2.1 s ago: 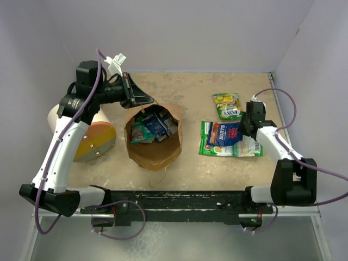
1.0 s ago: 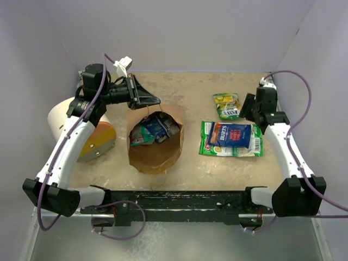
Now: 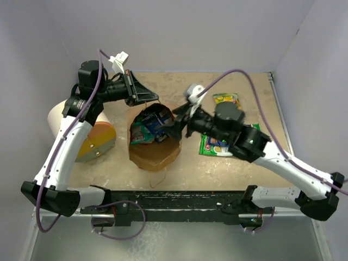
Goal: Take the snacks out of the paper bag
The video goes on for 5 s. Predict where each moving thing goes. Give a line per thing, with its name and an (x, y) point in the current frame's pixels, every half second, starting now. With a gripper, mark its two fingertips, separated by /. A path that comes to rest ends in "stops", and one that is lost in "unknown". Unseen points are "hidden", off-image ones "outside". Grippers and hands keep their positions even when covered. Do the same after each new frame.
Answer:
blue Burts sea salt crisp packet: (154, 123) (154, 122) (153, 121) hidden hidden hidden hidden hidden (149, 146) (157, 137) (213, 79)
robot's right gripper: (160, 126)/(170, 112) (147, 153)/(149, 134) (152, 139)/(149, 124) (152, 124)/(150, 112) (148, 115)/(147, 103) (147, 113)/(147, 110) (148, 121)/(148, 121) (150, 123)/(150, 123) (153, 132)/(153, 132) (168, 119)/(168, 119) (234, 75)/(234, 75)

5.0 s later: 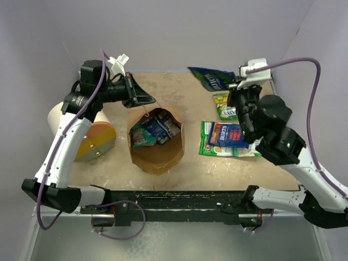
blue Burts sea salt crisp packet: (213, 79) (215, 117) (226, 128) (230, 133) stops
robot's right gripper: (233, 75)/(233, 75) (225, 109)/(225, 109) (235, 120)/(235, 120) (244, 131)/(244, 131) (244, 133)/(253, 134) (241, 119)/(258, 121) (191, 113)/(206, 107) (173, 125)/(182, 105) (147, 168)/(142, 145) (145, 158)/(143, 148) (145, 150)/(145, 142)

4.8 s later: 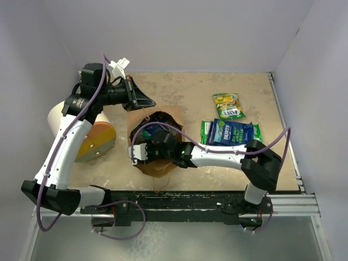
teal snack packet: (144, 138) (144, 137) hidden hidden (144, 134) (153, 132) (165, 123) hidden (233, 108) stops
robot's right gripper: (143, 152)/(142, 144) (145, 150)/(146, 140) (142, 146)/(145, 131) (143, 137)/(144, 133) (148, 140)/(148, 140) (158, 141)/(158, 141) (180, 126)/(180, 126) (230, 82)/(230, 82) (238, 96)/(238, 96) (229, 103)/(229, 103) (216, 107)/(231, 103)

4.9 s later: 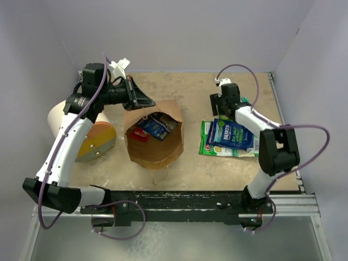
brown paper bag: (154, 134) (152, 135) (150, 136) (149, 136) (149, 136) (150, 136) (153, 135) (153, 133) (153, 130) (154, 127) (156, 130)
dark blue Kettle crisp packet: (158, 125) (156, 125) (155, 126) (154, 127) (155, 127) (155, 127) (156, 127) hidden hidden (158, 117) (154, 126)
small red snack packet: (140, 134) (138, 134) (137, 134) (136, 134) (136, 134) (136, 134) (139, 135) hidden hidden (138, 126) (140, 129)
robot's right gripper: (216, 110)/(229, 107) (204, 118)/(219, 114) (177, 121)/(190, 112) (165, 145)/(172, 124) (139, 161)/(141, 148) (160, 146)/(163, 139) (148, 150)/(155, 136) (145, 144)/(153, 130) (149, 131)/(160, 119) (157, 122)/(157, 122) (156, 125)/(156, 125)

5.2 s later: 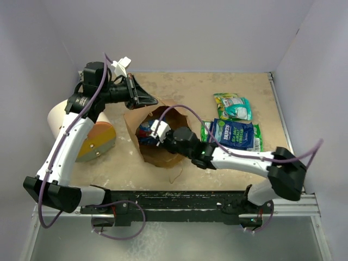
dark blue Kettle crisp packet: (151, 133) (176, 111) (202, 89) (219, 94) (225, 116) (228, 125) (230, 128) (231, 131) (232, 134) stops
robot's right gripper: (157, 136)/(157, 136) (169, 136)/(169, 136) (206, 91)/(206, 91) (232, 97)/(232, 97) (230, 114)/(230, 114) (239, 118)/(239, 118) (238, 139)/(238, 139) (235, 139)/(236, 147) (232, 138)/(241, 151) (211, 105)/(227, 107) (173, 116)/(186, 102)

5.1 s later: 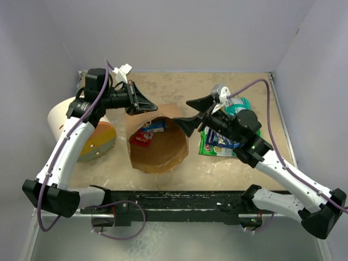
brown paper bag: (157, 138) (156, 141) (155, 143) (154, 146) (153, 148) (152, 151) (151, 153) (151, 152) (151, 144) (150, 139) (147, 139)
small red snack packet: (142, 138) (142, 141) (141, 145) (141, 148) (141, 151) (141, 154) (140, 158) (140, 157) (140, 149) (138, 141) (135, 138)
robot's left gripper: (157, 107)/(157, 107) (153, 95)/(153, 95) (153, 91)/(153, 91) (160, 103)/(160, 103) (158, 117)/(158, 117) (151, 138)/(151, 138) (152, 133)/(152, 133) (153, 132)/(153, 132) (154, 128)/(154, 128) (155, 121)/(155, 121) (157, 119)/(157, 119)
robot's right gripper: (173, 118)/(185, 102) (162, 147)/(165, 127) (166, 151)/(171, 136) (173, 157)/(177, 142) (159, 169)/(157, 157) (146, 183)/(145, 172) (151, 173)/(152, 162) (142, 166)/(144, 154) (140, 152)/(143, 141) (143, 151)/(151, 140) (139, 150)/(147, 142)

